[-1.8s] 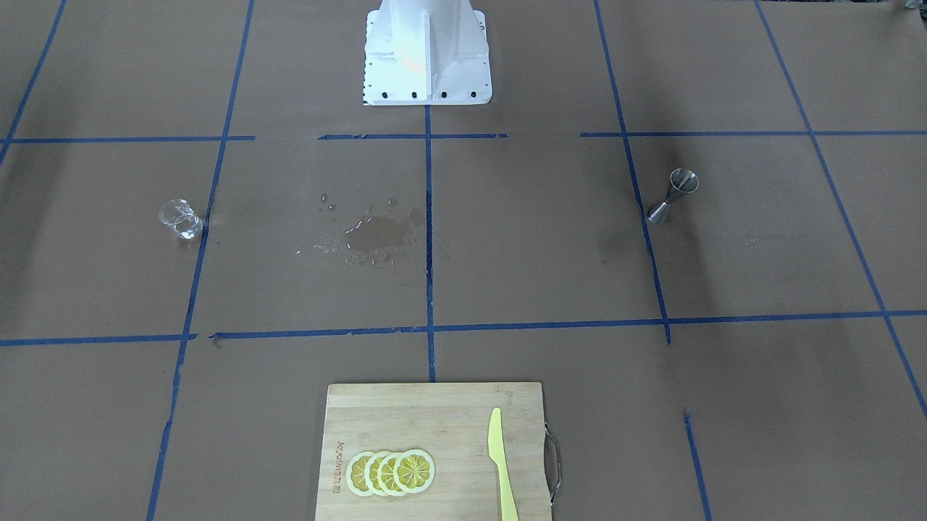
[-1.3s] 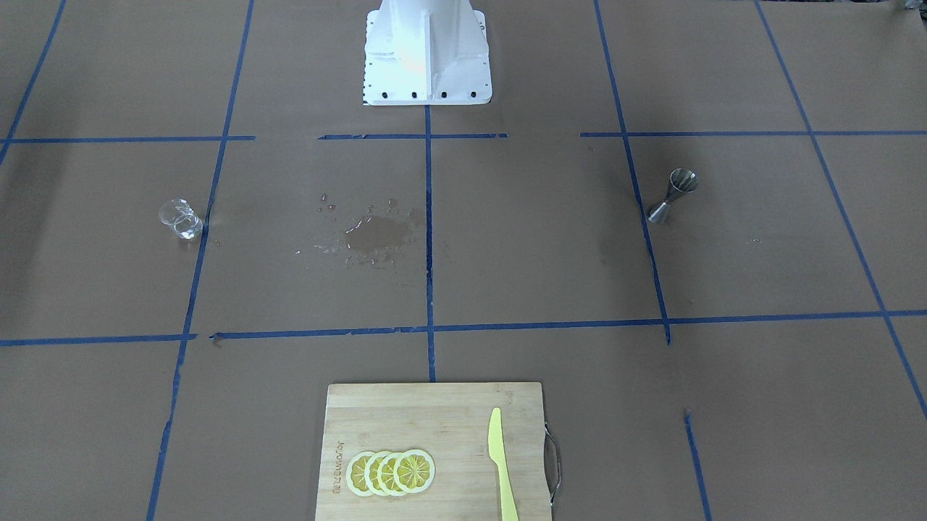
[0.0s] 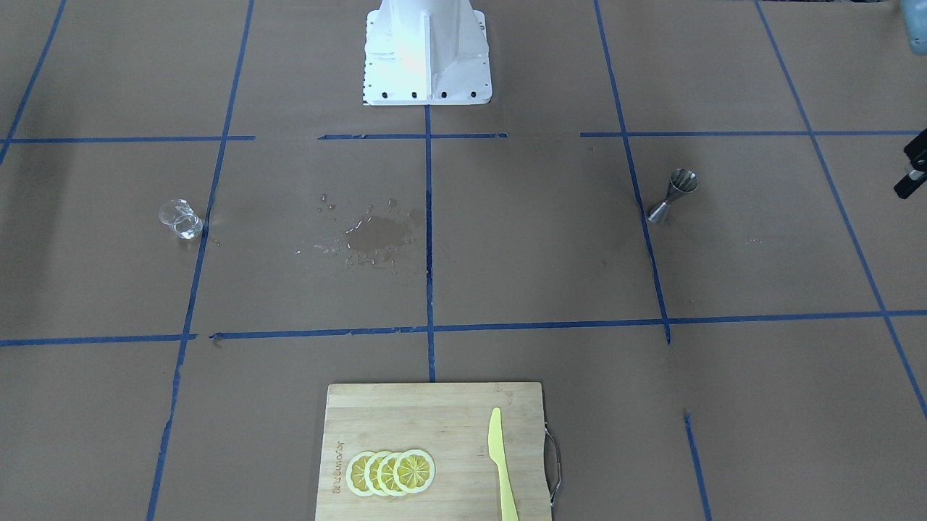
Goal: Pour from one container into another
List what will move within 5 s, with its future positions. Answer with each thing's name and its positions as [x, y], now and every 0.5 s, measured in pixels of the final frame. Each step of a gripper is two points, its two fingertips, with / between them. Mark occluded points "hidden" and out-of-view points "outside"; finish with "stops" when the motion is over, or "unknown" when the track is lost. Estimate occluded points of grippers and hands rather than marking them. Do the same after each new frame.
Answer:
robot's left gripper: outside/[889, 200] [870, 190]/[807, 180] [832, 153]/[774, 141] [765, 141]/[716, 134] [734, 122]/[688, 120] [712, 120]/[667, 124] [683, 124]/[639, 132] [682, 146]/[639, 155] [680, 153]/[637, 161] [677, 170]/[635, 177] [681, 179]/[640, 187]
robot's right gripper: outside outside outside outside outside outside outside outside [46, 161]/outside [89, 164]/[33, 164] [118, 157]/[64, 156]

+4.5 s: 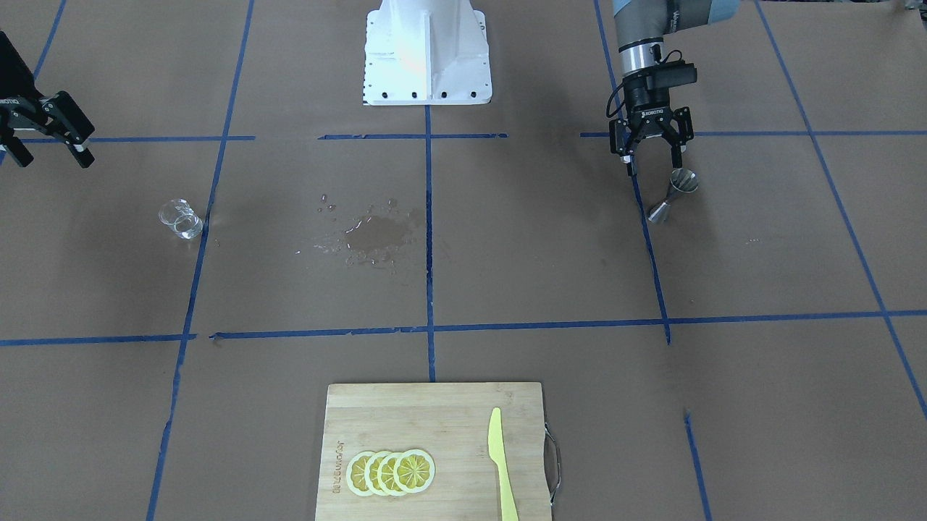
steel double-cone jigger: [674, 194] [674, 194] [674, 194] [674, 194] [674, 194] [675, 192] [680, 183] [684, 175] [648, 165] [613, 156] [577, 147]
robot's left gripper: [677, 169]/[635, 176] [680, 179]/[640, 187] [687, 187]/[650, 195] [678, 203]/[650, 209] [685, 208]/[662, 215] [685, 211]/[667, 216] [685, 209]/[675, 211] [688, 198]/[679, 200] [663, 193]/[653, 195] [638, 187]/[626, 188] [578, 174]/[566, 170]
robot's right gripper: [88, 164]/[31, 164] [116, 157]/[62, 156] [129, 155]/[76, 153] [130, 155]/[77, 153] [130, 155]/[77, 153] [129, 155]/[76, 153] [130, 155]/[77, 153] [145, 157]/[91, 155] [176, 159]/[122, 158] [192, 159]/[137, 160] [196, 167]/[140, 167]

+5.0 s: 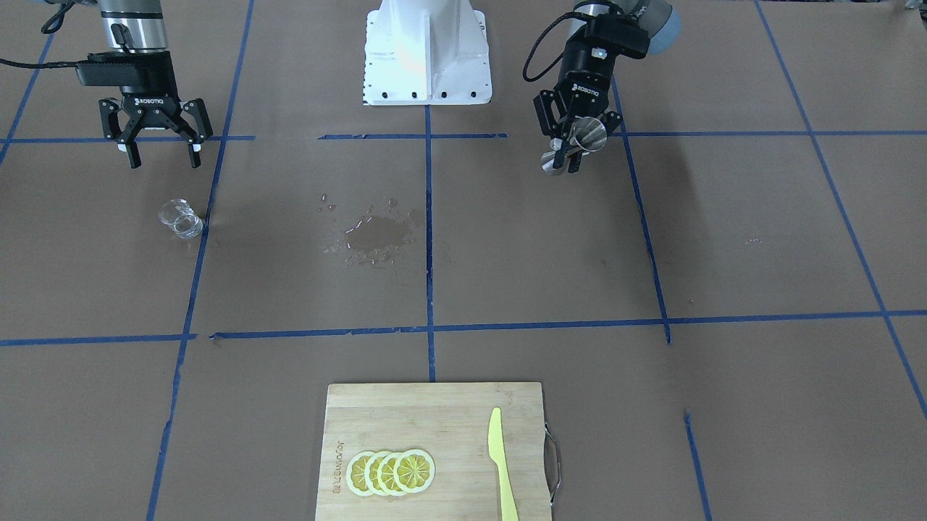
steel double-cone jigger: [575, 146] [553, 145] stops
robot's left gripper: [575, 173]/[563, 170] [541, 171]/[529, 167] [539, 174]/[527, 170] stops
robot's right gripper: [196, 167]/[140, 168] [195, 178]/[141, 176] [194, 188]/[141, 188] [202, 199]/[150, 199] [202, 203]/[150, 203] [209, 216]/[157, 215] [207, 226]/[155, 224] [207, 227]/[156, 225] [207, 228]/[157, 226] [206, 230]/[158, 227] [194, 235]/[164, 234]

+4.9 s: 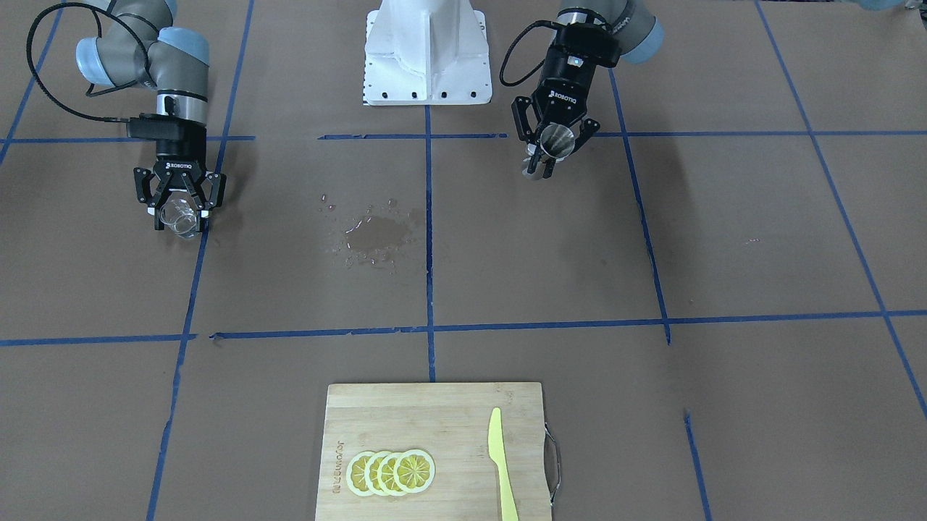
clear glass measuring cup: [181, 217] [189, 209] [196, 201] [213, 197] [241, 197] [269, 197] [279, 196] [289, 195] [296, 193] [293, 187] [290, 184]
steel double-cone jigger: [550, 149] [539, 153] [529, 156] [507, 158] [475, 159] [443, 159] [423, 169] [404, 179] [386, 188] [377, 195] [368, 200]
robot's left gripper: [545, 178]/[532, 174] [544, 178]/[532, 173] [538, 181]/[526, 177] [505, 189]/[493, 185] [480, 184]/[469, 179] [442, 184]/[431, 177] [419, 200]/[409, 193] [397, 208]/[387, 201] [386, 210]/[377, 203] [380, 217]/[370, 210] [371, 224]/[361, 217]
robot's right gripper: [198, 234]/[161, 232] [196, 235]/[168, 234] [207, 227]/[178, 228] [231, 207]/[198, 211] [269, 206]/[236, 211] [290, 214]/[256, 219] [315, 213]/[280, 217] [318, 213]/[284, 216] [315, 214]/[281, 215] [309, 208]/[275, 208] [307, 206]/[273, 205]

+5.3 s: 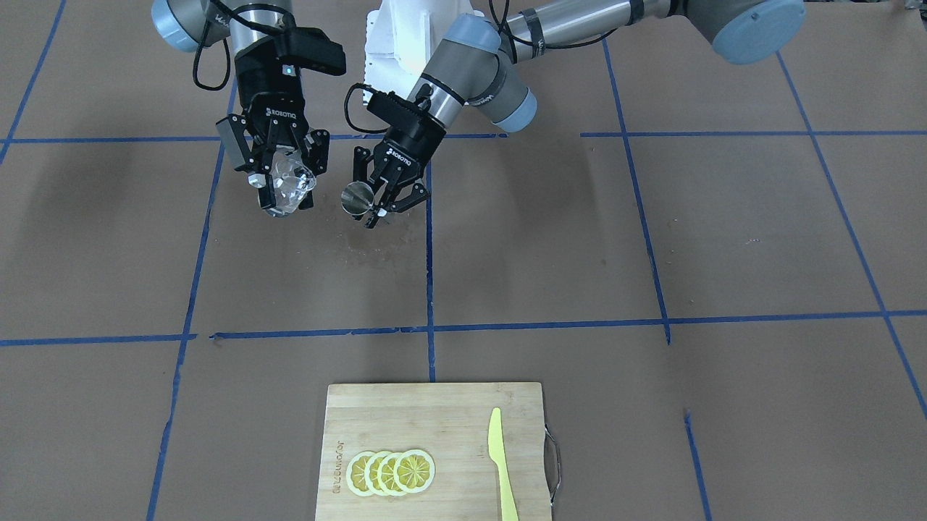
clear glass measuring cup: [290, 184] [290, 184] [290, 184] [293, 181] [297, 178] [299, 176] [301, 174] [303, 172] [304, 169] stops
robot's right gripper: [306, 206]/[273, 205] [305, 206]/[273, 205] [306, 205]/[276, 203] [313, 203]/[285, 199] [313, 199]/[287, 194] [316, 197]/[292, 191] [316, 196]/[294, 188] [316, 194]/[295, 186] [316, 191]/[295, 182] [318, 188]/[297, 178] [318, 186]/[298, 174]

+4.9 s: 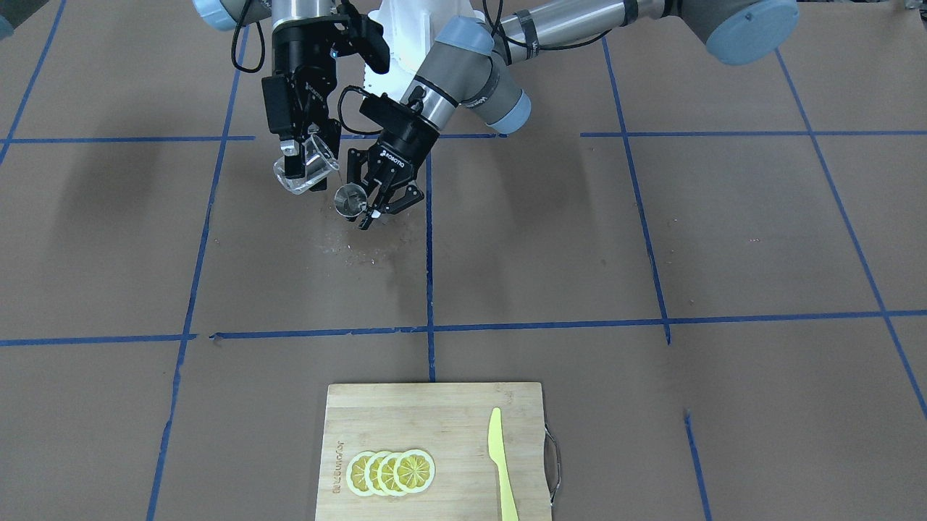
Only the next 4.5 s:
clear glass measuring cup: [304, 165] [305, 163] [306, 160] [310, 157] [316, 153] [317, 145] [306, 130] [283, 138] [246, 159] [198, 175]
steel double-cone jigger: [356, 204] [357, 204] [357, 204] [358, 204] [358, 204] [360, 204] [376, 197] [410, 196] [459, 205] [516, 216]
robot's left gripper: [360, 227]/[350, 220] [360, 228]/[350, 221] [361, 229]/[351, 222] [360, 228]/[350, 222] [359, 228]/[350, 221] [361, 227]/[351, 220] [377, 225]/[367, 218] [401, 216]/[390, 209] [462, 239]/[449, 234] [543, 249]/[529, 247]
robot's right gripper: [318, 187]/[298, 175] [317, 186]/[298, 173] [317, 184]/[298, 170] [323, 179]/[304, 166] [330, 174]/[309, 161] [334, 165]/[307, 152] [329, 149]/[292, 137] [304, 157]/[263, 150] [265, 186]/[225, 184] [197, 205]/[156, 202]

